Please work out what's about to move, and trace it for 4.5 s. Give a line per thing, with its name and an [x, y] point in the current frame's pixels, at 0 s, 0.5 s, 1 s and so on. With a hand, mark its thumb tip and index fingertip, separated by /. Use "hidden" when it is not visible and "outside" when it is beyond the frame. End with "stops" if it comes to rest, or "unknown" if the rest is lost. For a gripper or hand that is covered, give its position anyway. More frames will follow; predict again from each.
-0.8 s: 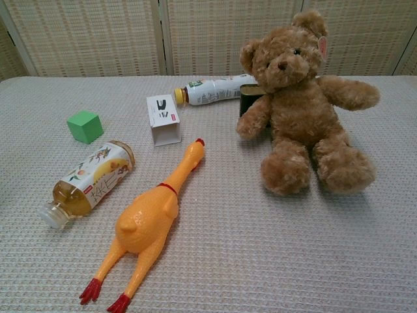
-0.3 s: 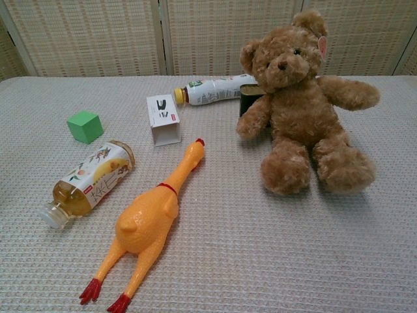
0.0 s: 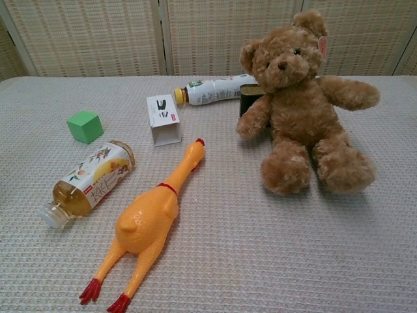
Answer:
five-fingered robot hand: outside [403, 103]/[390, 60] [369, 112]/[359, 78] [361, 108]/[358, 82] [367, 100]/[367, 76] [370, 98]/[371, 75] [366, 105]/[370, 83] [367, 97]/[374, 81] [373, 100]/[378, 84] outside

